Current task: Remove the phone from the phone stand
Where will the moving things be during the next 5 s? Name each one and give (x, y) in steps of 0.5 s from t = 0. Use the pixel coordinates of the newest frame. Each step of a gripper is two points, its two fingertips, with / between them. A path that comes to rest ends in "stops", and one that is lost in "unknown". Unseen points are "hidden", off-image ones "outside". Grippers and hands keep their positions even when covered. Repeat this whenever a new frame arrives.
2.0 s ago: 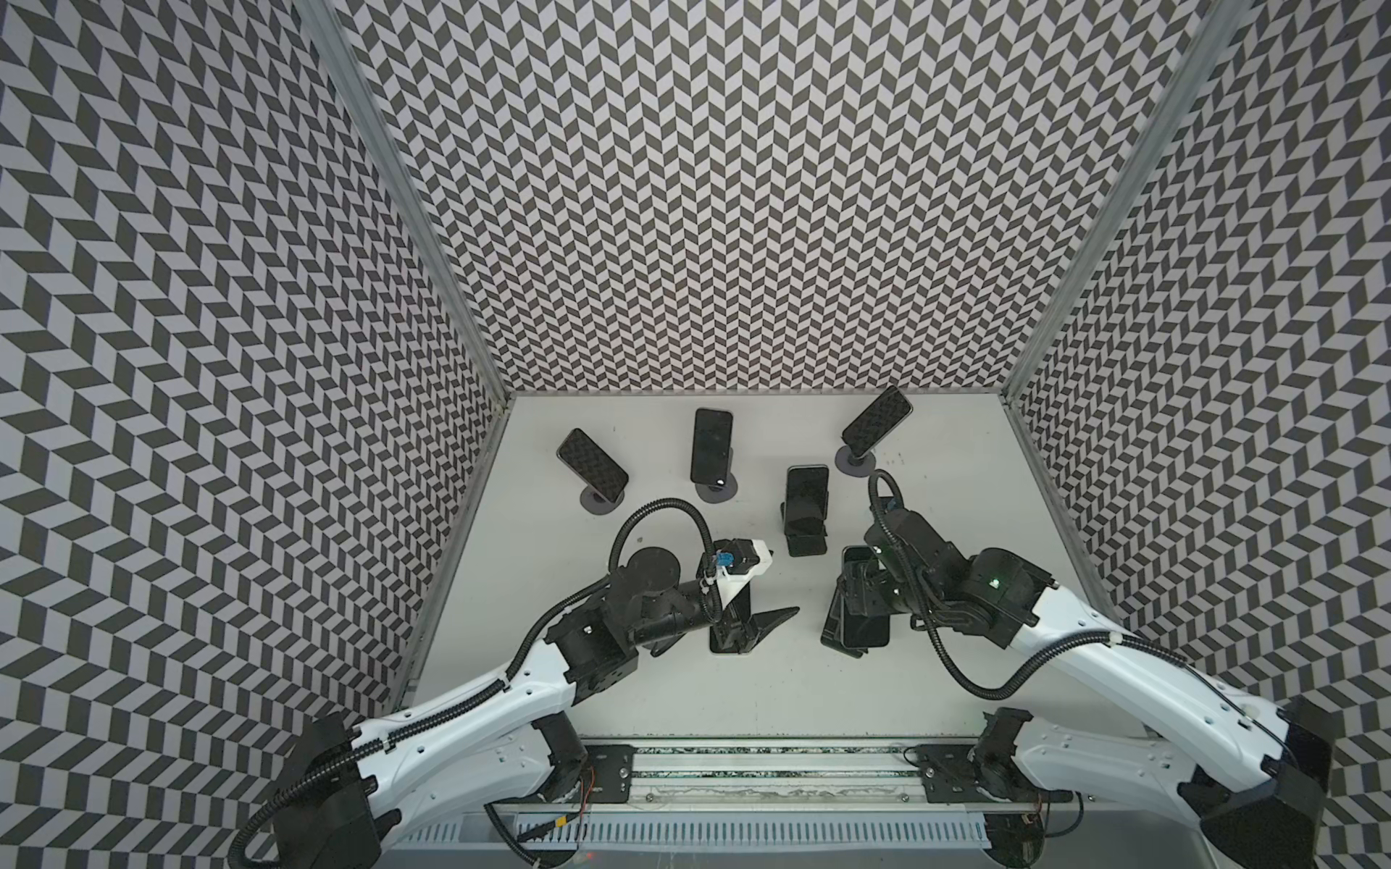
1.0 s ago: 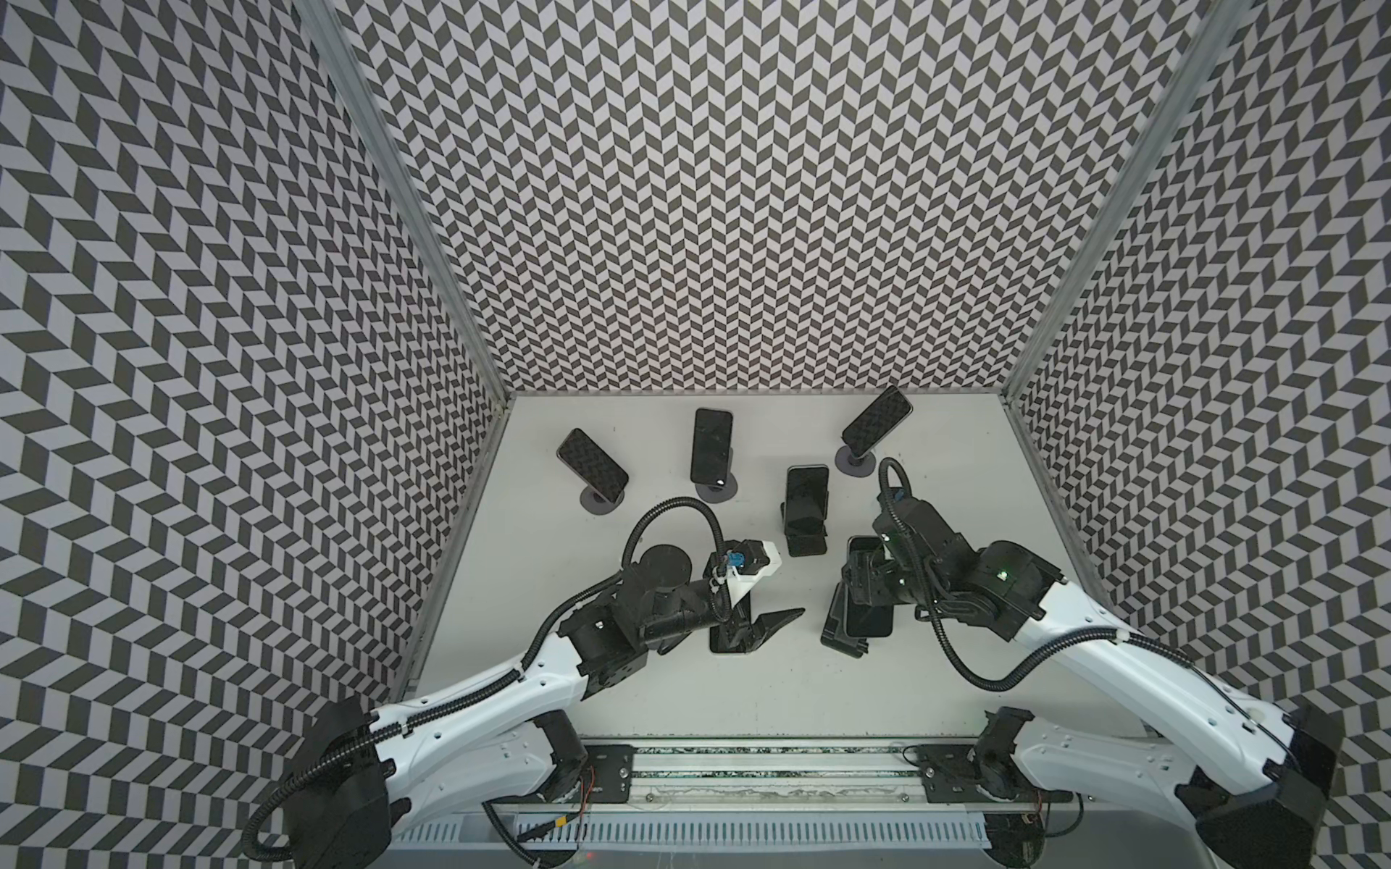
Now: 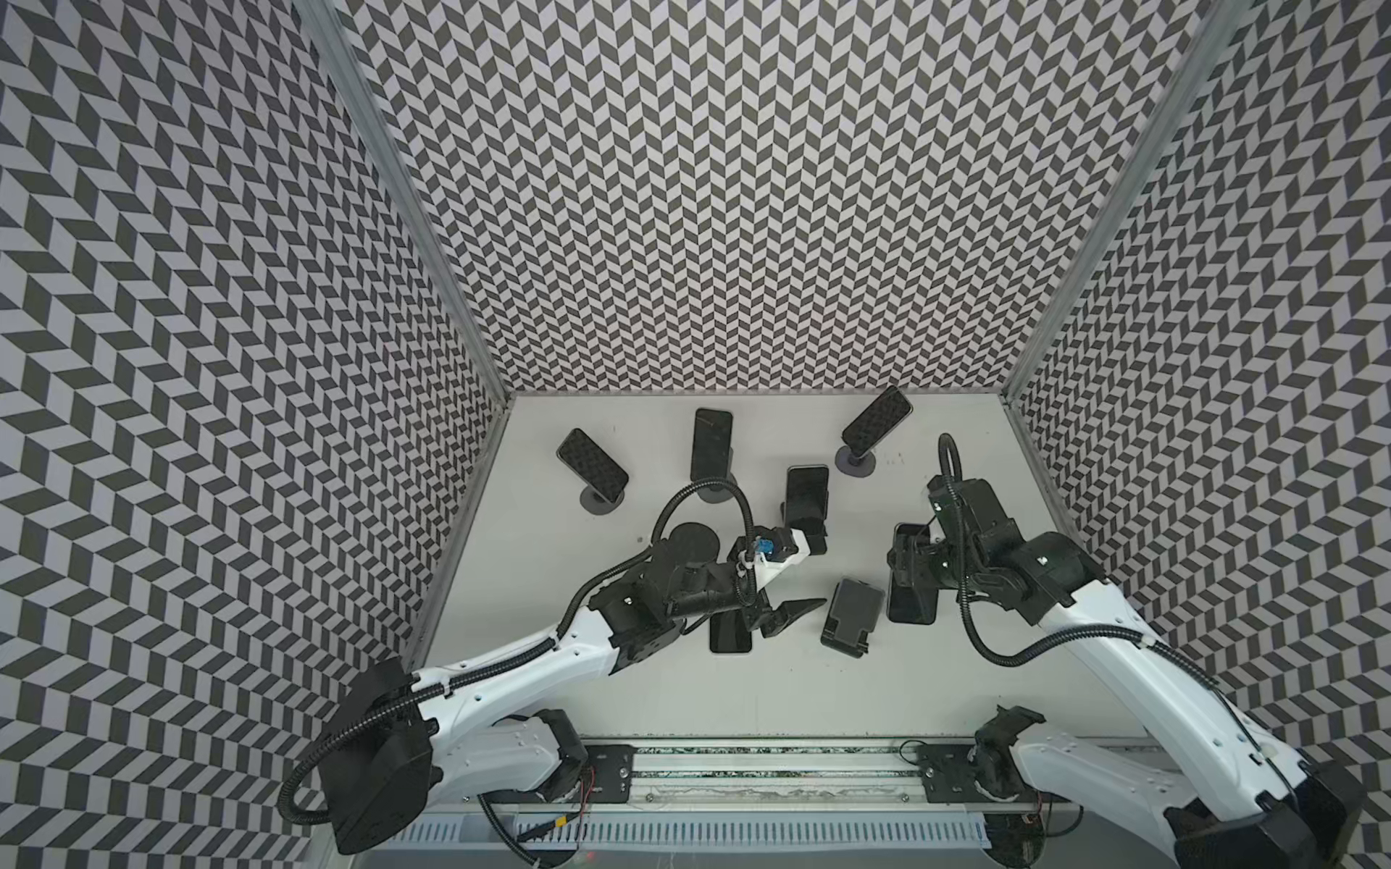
black phone: (913, 574) (924, 580) (924, 577) (925, 573) (928, 569) (930, 567) (932, 563) (948, 563) (961, 565) stops
robot's left gripper: (805, 547)/(825, 602) (814, 540)/(834, 596) (814, 541)/(834, 597) (815, 536)/(835, 593) (821, 519)/(842, 577) (817, 504)/(840, 559) (813, 495)/(837, 547) (808, 492)/(832, 542) (807, 489)/(831, 540) (801, 481)/(826, 534) (794, 480)/(819, 535)
robot's right gripper: (892, 558)/(936, 560) (904, 567)/(947, 571) (902, 562)/(944, 569) (905, 555)/(944, 563) (907, 559)/(946, 566) (908, 557)/(946, 565) (910, 552)/(947, 561) (927, 552)/(965, 562) (943, 552)/(982, 565) (945, 549)/(986, 563) (948, 532)/(1001, 551)

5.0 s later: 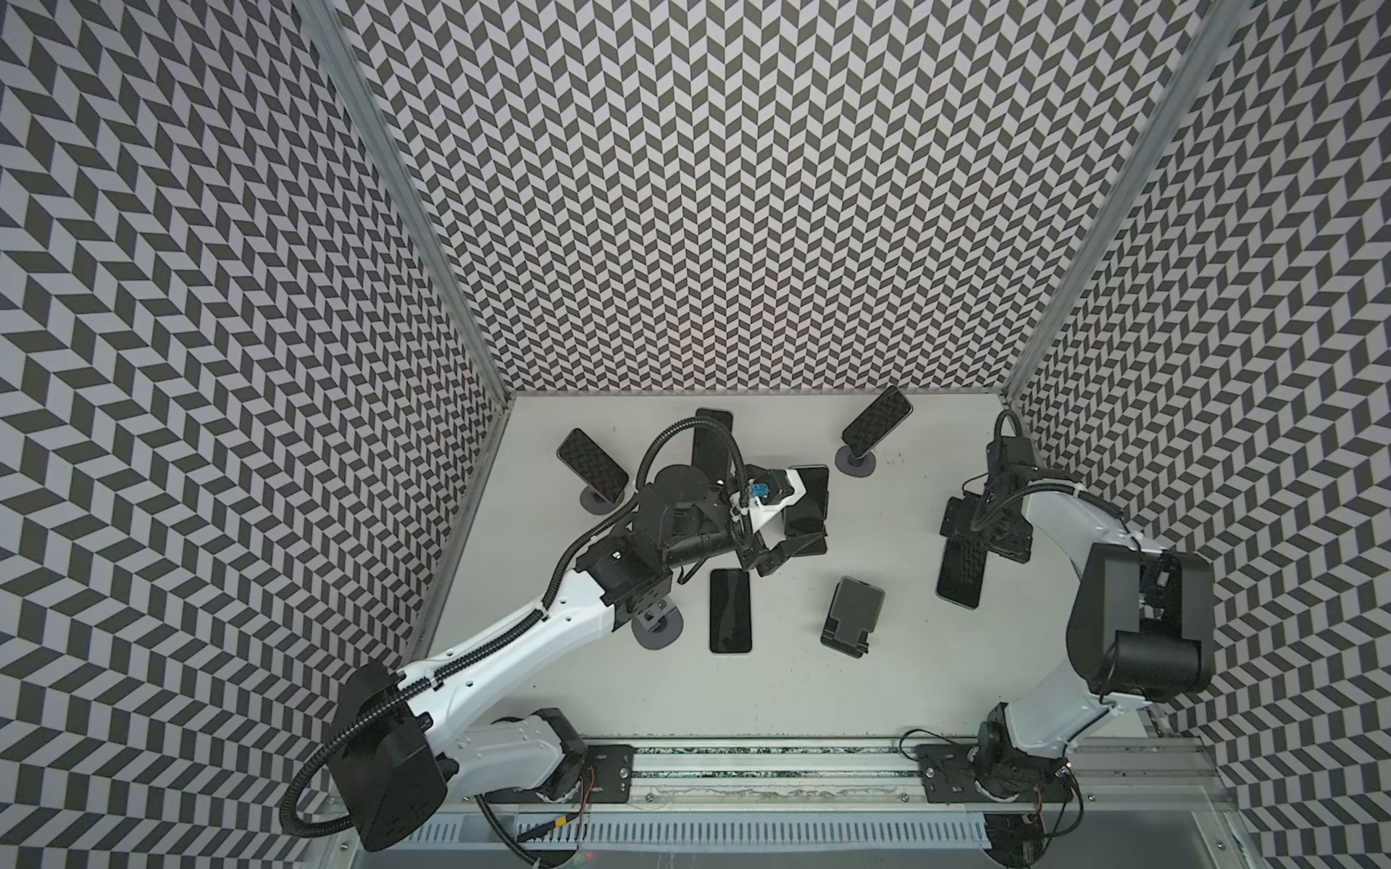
robot's left gripper: (795, 480)/(820, 535) (780, 478)/(809, 530) (729, 485)/(767, 536) (697, 533)/(731, 592) (709, 553)/(737, 615) (712, 557)/(740, 617) (719, 556)/(747, 611) stops
robot's right gripper: (947, 533)/(1000, 552) (944, 518)/(993, 538) (889, 517)/(939, 539) (844, 569)/(900, 593) (826, 605)/(883, 629) (826, 604)/(885, 629) (828, 603)/(889, 628) (831, 601)/(892, 626) (831, 591)/(892, 617) (830, 592)/(891, 618) (829, 583)/(887, 607)

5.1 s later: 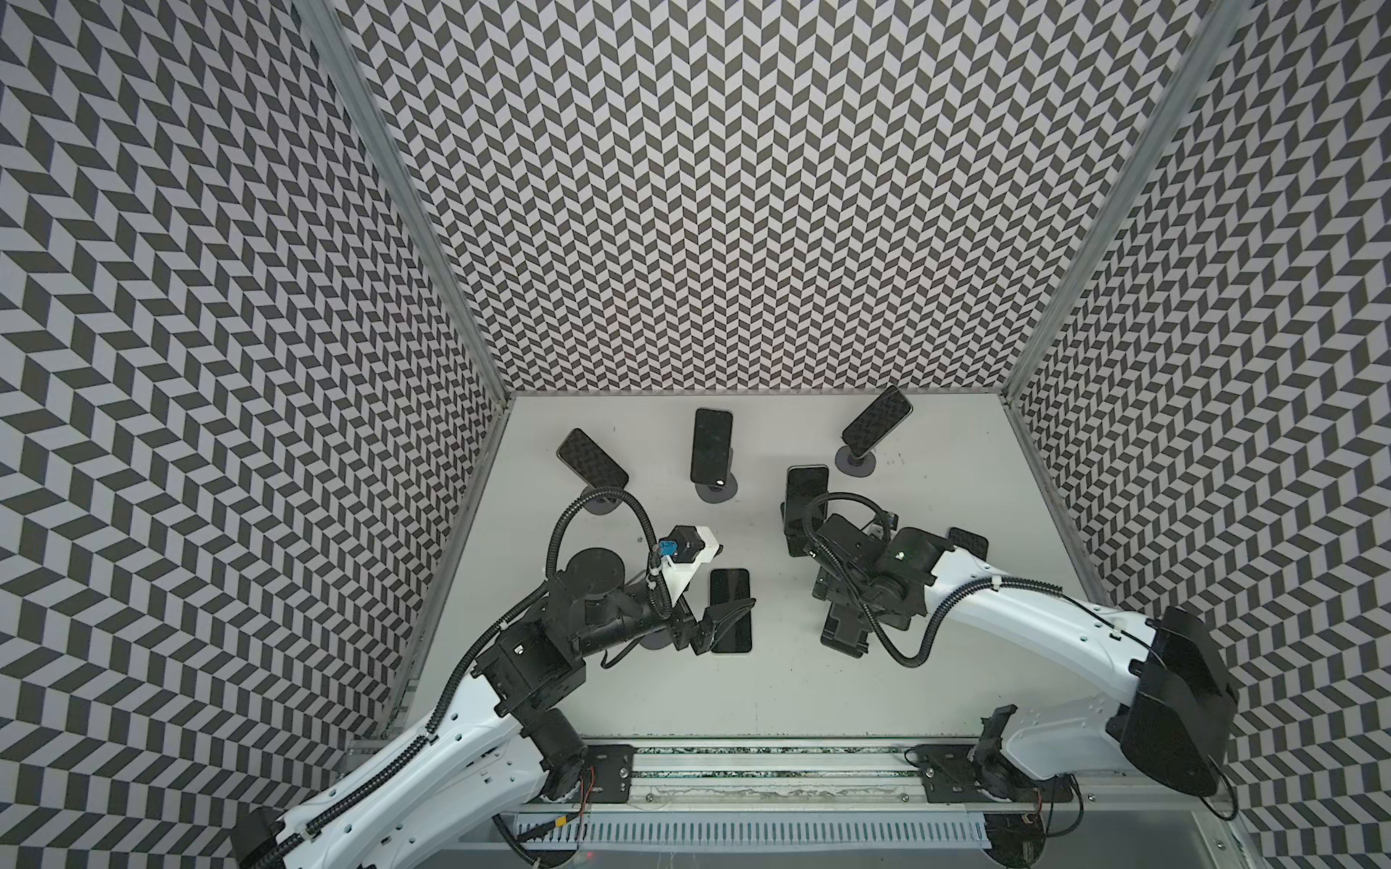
black folding phone stand: (852, 615) (852, 615) (852, 615) (862, 597) (875, 574) (891, 547) (907, 520) (920, 497) stops
robot's left gripper: (724, 551)/(755, 602) (727, 549)/(757, 601) (729, 541)/(761, 591) (738, 529)/(770, 577) (741, 514)/(775, 563) (745, 505)/(779, 554) (749, 504)/(783, 552) (748, 501)/(783, 549) (746, 498)/(782, 545) stops
robot's right gripper: (829, 581)/(886, 604) (833, 578)/(883, 596) (840, 579)/(881, 593) (850, 571)/(891, 583) (864, 545)/(904, 556) (889, 507)/(927, 518) (907, 480)/(944, 491) (916, 465)/(951, 478) (915, 457)/(962, 476) (921, 448)/(970, 470) (933, 426)/(983, 452)

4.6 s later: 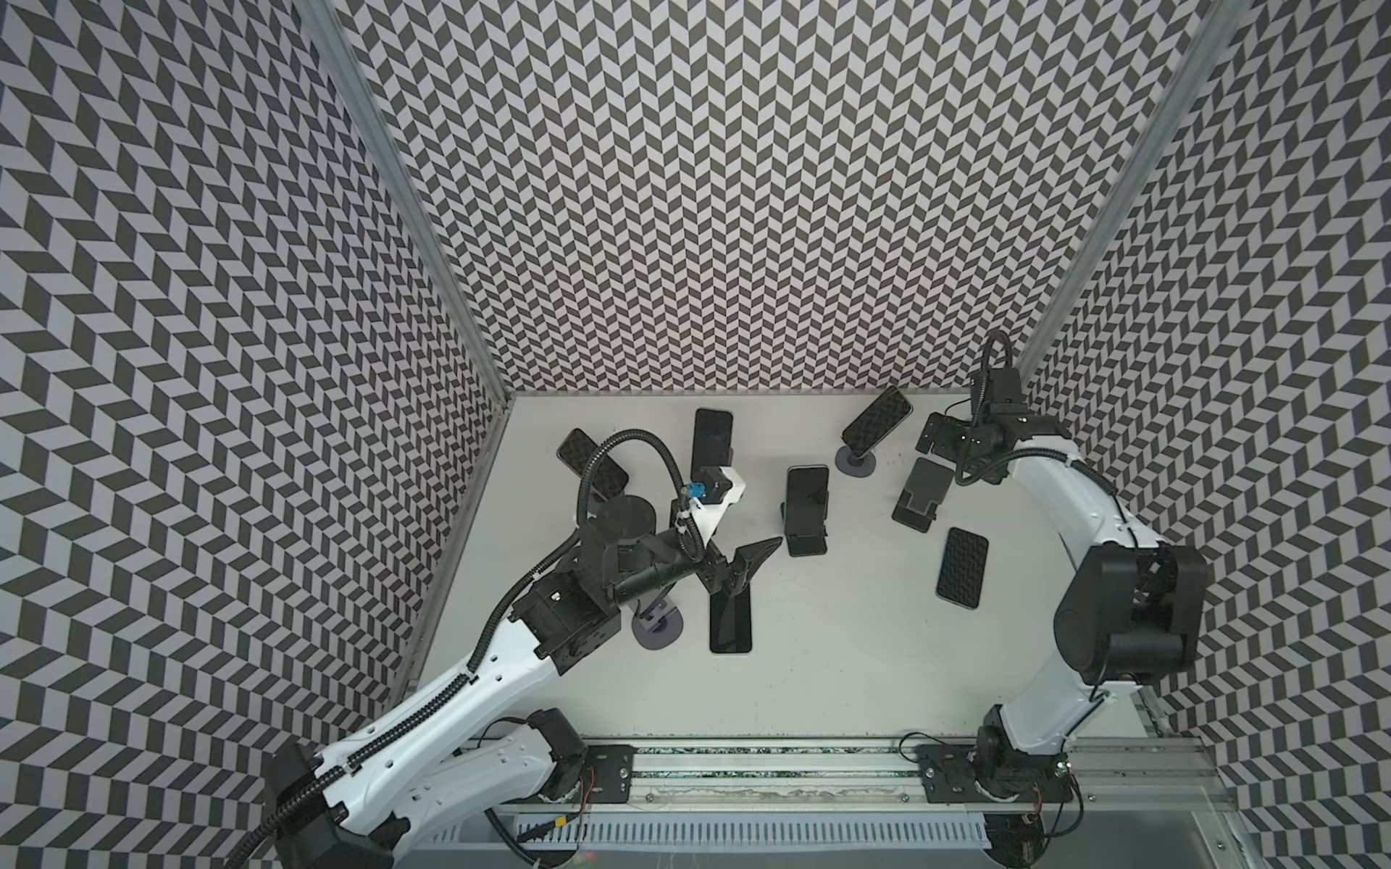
robot's left gripper: (745, 495)/(781, 541) (742, 490)/(780, 535) (717, 489)/(758, 529) (707, 490)/(751, 526) (685, 493)/(731, 527) (666, 510)/(712, 543) (666, 518)/(712, 548) (672, 520)/(717, 549) (678, 518)/(723, 547) (685, 516)/(729, 544) (690, 512)/(734, 539)
robot's right gripper: (925, 440)/(975, 463) (931, 423)/(981, 448) (855, 443)/(908, 457) (829, 456)/(880, 465) (804, 470)/(855, 474) (782, 480)/(833, 480) (777, 484)/(827, 484) stops

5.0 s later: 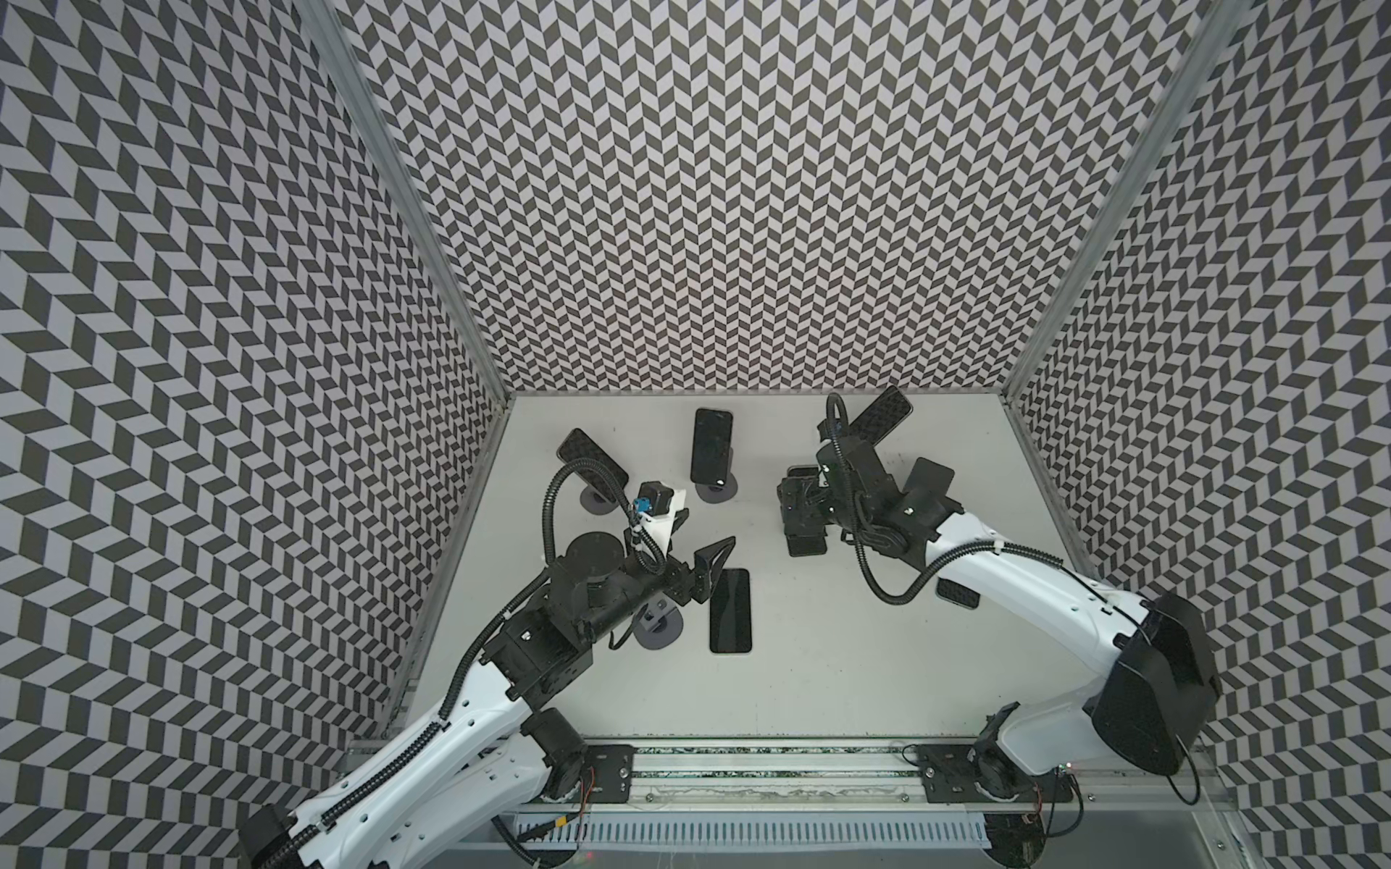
robot's left gripper: (690, 512)/(734, 539) (694, 510)/(738, 537) (693, 505)/(736, 530) (695, 500)/(738, 525) (696, 496)/(739, 517) (691, 483)/(736, 501) (687, 482)/(732, 498) stops

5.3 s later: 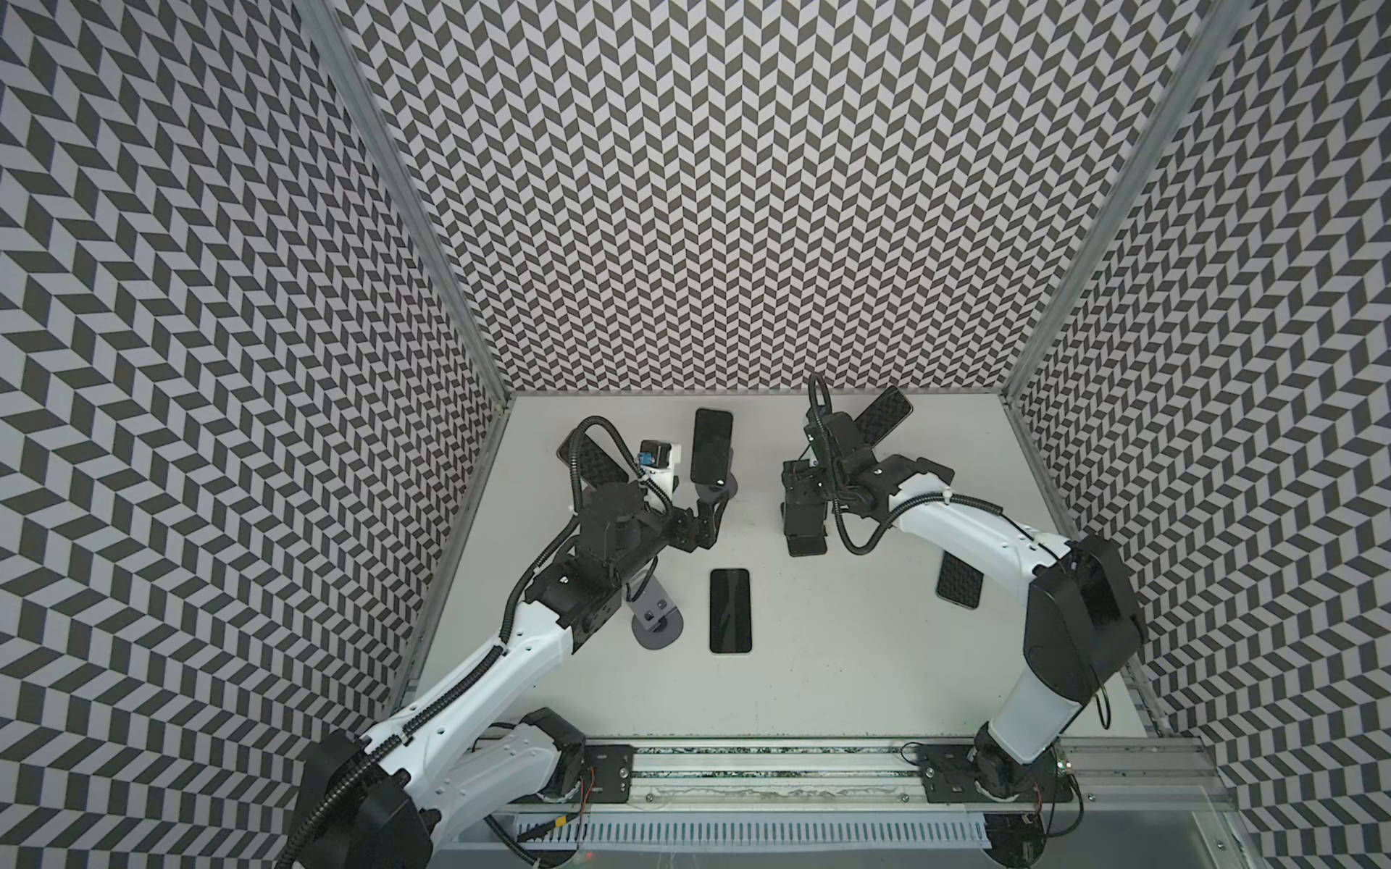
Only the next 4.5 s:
black phone: (806, 502) (804, 502) (800, 500) (800, 500) (800, 500) (800, 500) (803, 503) (808, 505) (825, 520) (850, 554)
robot's left gripper: (679, 479)/(727, 493) (679, 479)/(726, 493) (678, 478)/(725, 491) (680, 479)/(726, 491) (681, 478)/(727, 490) (681, 478)/(727, 490) (682, 478)/(728, 491) (685, 472)/(730, 486) (715, 471)/(759, 493) (751, 485)/(791, 518)
robot's right gripper: (785, 477)/(823, 473) (784, 478)/(821, 472) (783, 476)/(820, 469) (784, 477)/(821, 470) (785, 477)/(821, 469) (784, 477)/(820, 469) (785, 481)/(821, 472) (791, 479)/(828, 471) (809, 493)/(847, 486) (835, 531)/(874, 526)

